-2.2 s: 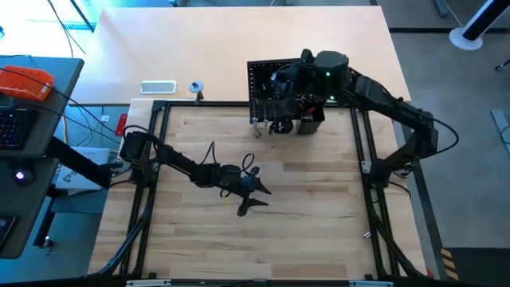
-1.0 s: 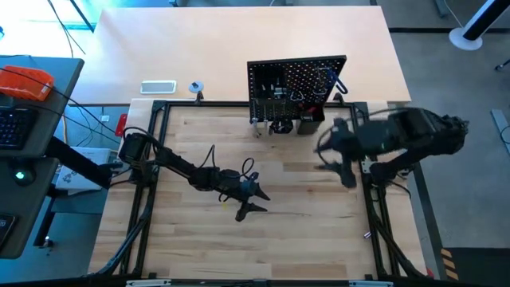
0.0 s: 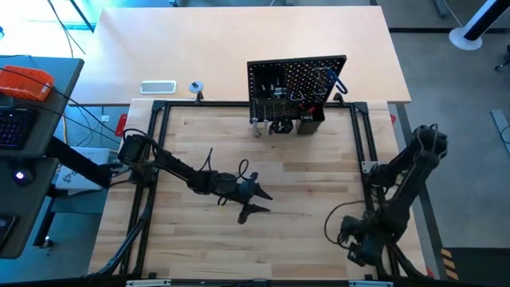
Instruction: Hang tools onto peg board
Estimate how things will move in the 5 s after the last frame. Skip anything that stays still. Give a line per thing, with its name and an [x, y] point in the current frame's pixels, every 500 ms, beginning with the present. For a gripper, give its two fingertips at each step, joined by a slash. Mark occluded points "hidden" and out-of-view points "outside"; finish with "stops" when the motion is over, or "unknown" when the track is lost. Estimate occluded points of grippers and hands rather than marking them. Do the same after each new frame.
small metal socket: hidden hidden hidden hidden hidden hidden hidden [279, 70] [274, 71] [271, 72] [273, 79]
robot's left gripper: [273, 200]/[270, 210] [273, 198]/[271, 208] [273, 198]/[271, 208] [274, 198]/[272, 208] [277, 191]/[275, 202] [270, 168]/[269, 181] [265, 168]/[263, 180] [261, 173]/[260, 184] stops
robot's right gripper: [352, 250]/[356, 239] [366, 247]/[369, 235] [369, 240]/[369, 231] [365, 235]/[366, 233] [327, 224]/[327, 222] [297, 182]/[297, 180] [283, 117]/[284, 114] [278, 75]/[279, 73] [271, 77]/[271, 74] [270, 77]/[272, 73] [269, 77]/[273, 69]

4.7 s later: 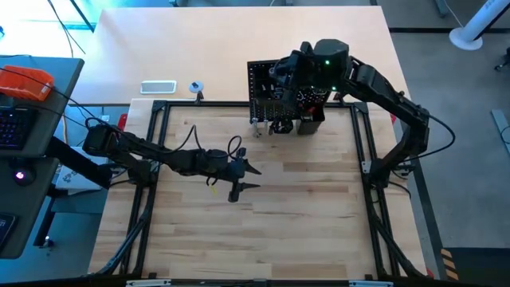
small metal socket: [271, 72] [274, 83] [277, 90] stops
robot's left gripper: [261, 174]/[260, 185] [261, 174]/[260, 185] [258, 169]/[257, 181] [235, 147]/[236, 159] [219, 142]/[221, 154] [219, 144]/[220, 155] [219, 143]/[220, 155] [217, 144]/[218, 156] [210, 142]/[212, 153] stops
robot's right gripper: [270, 77]/[272, 71] [270, 77]/[273, 68] [287, 80]/[291, 70] [326, 97]/[329, 87] [348, 105]/[351, 95] [352, 119]/[355, 109] [333, 138]/[335, 129] [334, 142]/[336, 133] [333, 145]/[335, 137] [324, 149]/[326, 141] [323, 149]/[325, 142]

